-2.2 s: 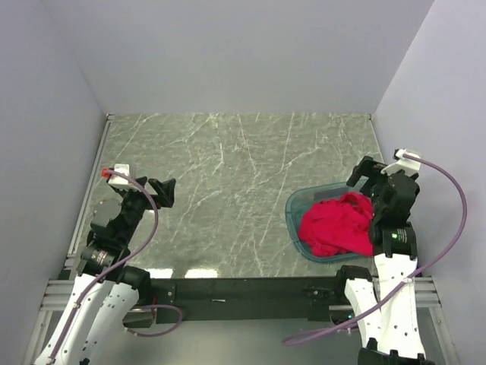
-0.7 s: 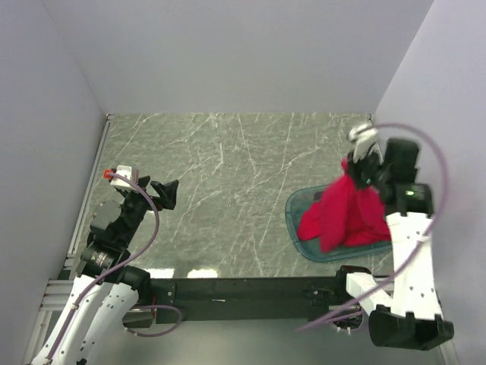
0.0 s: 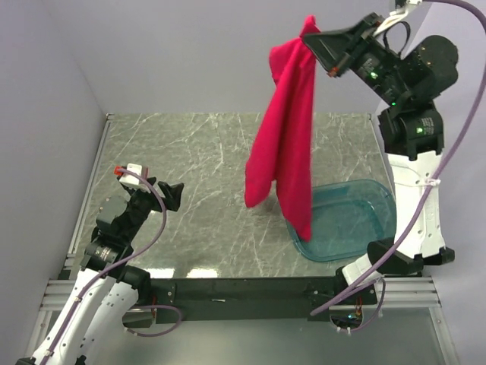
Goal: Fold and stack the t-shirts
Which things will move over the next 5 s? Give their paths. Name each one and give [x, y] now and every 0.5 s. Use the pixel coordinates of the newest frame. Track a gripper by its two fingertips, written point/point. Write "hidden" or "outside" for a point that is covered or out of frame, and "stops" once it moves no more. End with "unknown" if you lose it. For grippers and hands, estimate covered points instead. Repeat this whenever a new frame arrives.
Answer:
red t-shirt: [285, 133] [260, 140] [252, 183] [252, 183] [252, 184] [248, 184] stops
teal translucent plastic bin: [341, 220] [341, 220] [341, 220] [341, 220] [341, 220] [341, 220] [341, 220] [341, 219] [342, 218] [352, 187] [364, 161]
robot's right gripper: [306, 34]/[306, 34] [254, 30]/[254, 30] [244, 138]/[262, 122] [287, 195]/[299, 179] [294, 202]/[299, 197] [272, 179]/[272, 178] [287, 193]/[298, 180] [280, 219]/[298, 209] [284, 220]/[296, 214] [302, 216]/[305, 211] [340, 197]/[347, 180]

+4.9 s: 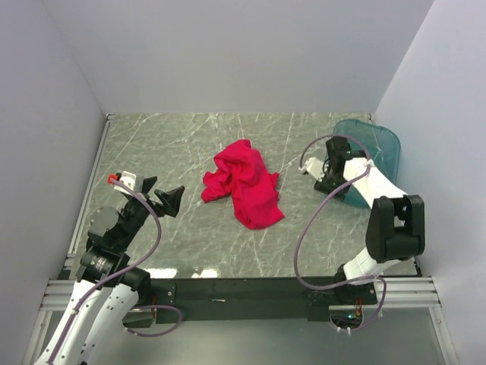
red t-shirt: [245, 185] [245, 185] [245, 185] [245, 185] [245, 185] [245, 185] [245, 185] [245, 185] [245, 185] [239, 183] [233, 181]
teal translucent plastic bin: [364, 163] [360, 155] [357, 153] [356, 147] [359, 142] stops
robot's left gripper: [157, 177]/[183, 185] [158, 177]/[183, 186] [158, 177]/[184, 186] [158, 177]/[184, 186] [158, 177]/[184, 186] [165, 177]/[190, 186] [192, 178]/[212, 180] [217, 156]/[229, 161] [223, 154]/[230, 161] [224, 145]/[224, 145] [216, 148]/[216, 148]
robot's right gripper: [339, 199]/[343, 188] [320, 181]/[337, 166] [313, 157]/[329, 157] [322, 159]/[326, 159] [326, 152]/[333, 151] [322, 131]/[348, 122] [284, 200]/[294, 184] [294, 198]/[305, 183] [295, 198]/[305, 183] [282, 206]/[291, 192] [265, 205]/[276, 194]

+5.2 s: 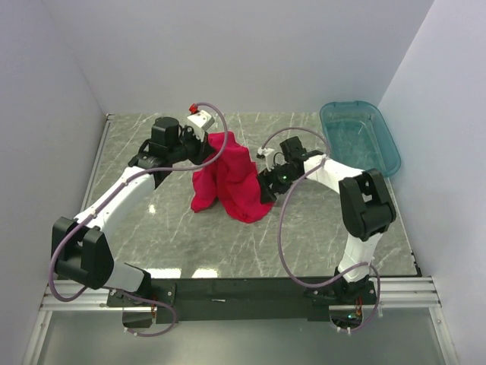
red t-shirt: [231, 180] [229, 183] [227, 182] [225, 181] [227, 198] [231, 220] [236, 226] [242, 226] [250, 228] stops
robot's left gripper: [215, 149]/[215, 149] [212, 154]/[212, 154] [191, 155]/[191, 155] [155, 155]/[155, 155] [158, 153]/[159, 154] [153, 179]/[179, 175] [164, 212]/[185, 199] [195, 203]/[197, 202] [253, 219]/[263, 219] [213, 207]/[231, 203] [203, 228]/[223, 225]
robot's right gripper: [261, 202]/[271, 192] [264, 204]/[265, 203] [282, 158]/[282, 158] [322, 135]/[322, 135] [333, 144]/[333, 144] [304, 199]/[318, 183] [285, 225]/[290, 208] [286, 224]/[292, 207] [288, 222]/[295, 205] [286, 227]/[290, 210] [286, 227]/[290, 210]

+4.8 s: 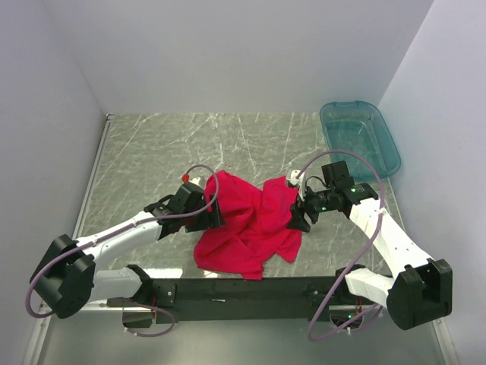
red t-shirt: [248, 226] [248, 226] [248, 226] [223, 191] [175, 180] [184, 194] [209, 205] [209, 205] [210, 202] [211, 197] [211, 197]
robot's left gripper: [205, 226]/[224, 223] [198, 228]/[220, 228] [209, 236]/[216, 237] [170, 152]/[170, 152] [164, 64]/[164, 64] [264, 197]/[273, 196] [227, 137]/[249, 140] [149, 184]/[172, 182] [150, 194]/[173, 192] [158, 199]/[180, 196] [167, 208]/[186, 202]
robot's right gripper: [286, 227]/[290, 210] [286, 227]/[291, 211] [286, 227]/[291, 210] [286, 228]/[291, 212] [288, 227]/[293, 210] [293, 221]/[300, 205] [279, 235]/[278, 214] [253, 225]/[253, 211] [236, 143]/[239, 138] [263, 174]/[269, 156] [262, 230]/[256, 214]

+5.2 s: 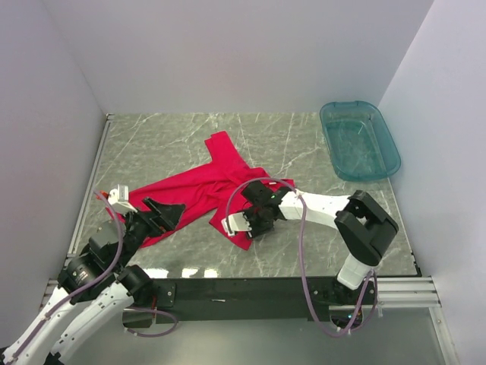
red t-shirt: [211, 197] [214, 198] [218, 204] stops
robot's left gripper: [166, 209]/[184, 204] [163, 212]/[182, 206] [174, 210]/[195, 203] [166, 216]/[184, 205] [165, 218]/[183, 207] [166, 219]/[184, 208] stops
robot's right gripper: [259, 231]/[254, 219] [279, 233]/[279, 233] [290, 226]/[293, 205] [237, 205]/[242, 193] [248, 194]/[251, 188] [248, 196]/[253, 187] [256, 190]/[260, 183] [253, 195]/[257, 188] [254, 193]/[258, 188] stops

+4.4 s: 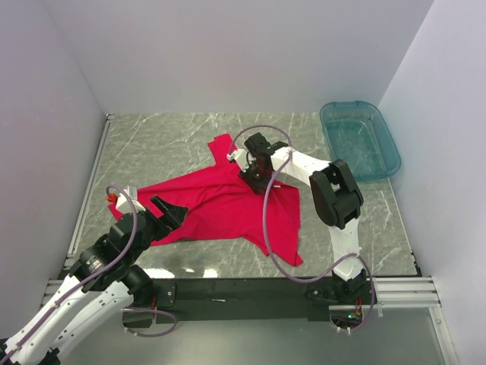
robot's left gripper: [168, 219]/[186, 208] [169, 218]/[188, 207] [170, 218]/[188, 207] [171, 218]/[189, 207] [172, 217]/[190, 206] [172, 217]/[190, 206] [172, 217]/[190, 206] [172, 217]/[190, 206] [172, 218]/[190, 207] [167, 218]/[188, 204] [129, 216]/[141, 194]
robot's right gripper: [256, 193]/[259, 189] [255, 192]/[258, 187] [255, 190]/[258, 184] [255, 190]/[258, 185] [256, 192]/[259, 188] [255, 193]/[259, 189] [257, 190]/[257, 190] [257, 188]/[257, 188] [309, 111]/[327, 107] [271, 208]/[274, 189] [275, 248]/[272, 225]

